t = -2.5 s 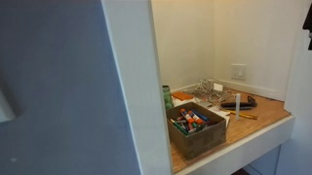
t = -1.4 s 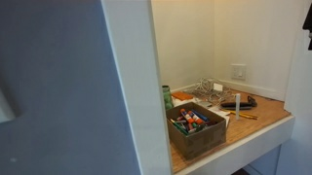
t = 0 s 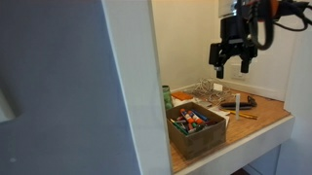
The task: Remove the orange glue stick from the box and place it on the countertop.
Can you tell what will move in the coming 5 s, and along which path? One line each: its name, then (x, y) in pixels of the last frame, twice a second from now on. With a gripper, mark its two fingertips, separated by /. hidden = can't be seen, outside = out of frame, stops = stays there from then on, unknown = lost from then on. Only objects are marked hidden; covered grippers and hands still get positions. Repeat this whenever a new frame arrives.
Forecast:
gripper: (244, 72)/(221, 78) (231, 90)/(211, 96) (227, 90)/(208, 97) (219, 99)/(201, 105) (209, 109)/(192, 114) (206, 113)/(189, 117) (210, 111)/(194, 115) (208, 111)/(192, 116) (203, 111)/(187, 117) (204, 114)/(192, 118) (202, 119)/(193, 123)

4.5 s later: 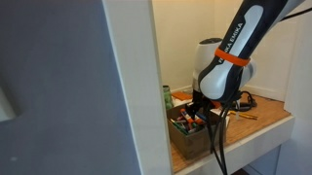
orange glue stick: (195, 118) (196, 118) (195, 119) (196, 112) (202, 101) (211, 85) (213, 82) (219, 83) (241, 74) (239, 84) (239, 93)
gripper: (204, 114)/(192, 119) (202, 120)/(192, 123) (197, 120)/(192, 122) (197, 113)/(192, 115) (207, 103)/(201, 105) (219, 88)/(212, 87) (218, 86)/(211, 84) (226, 87)/(217, 84) (250, 75)/(240, 73) (247, 83)/(238, 81) (238, 97)/(231, 95)

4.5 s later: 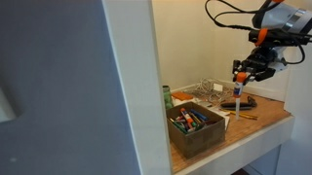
orange glue stick: (239, 85) (239, 94) (239, 102) (239, 110) (237, 118) (235, 123) (233, 125) stops
gripper: (245, 84)/(236, 82) (239, 98)/(231, 96) (241, 102)/(233, 100) (243, 109)/(235, 107) (241, 118)/(234, 115) (237, 121)/(231, 119) (235, 124)/(229, 121) (234, 124)/(229, 122) (236, 125)/(226, 120) (242, 122)/(224, 114) (247, 109)/(224, 103)

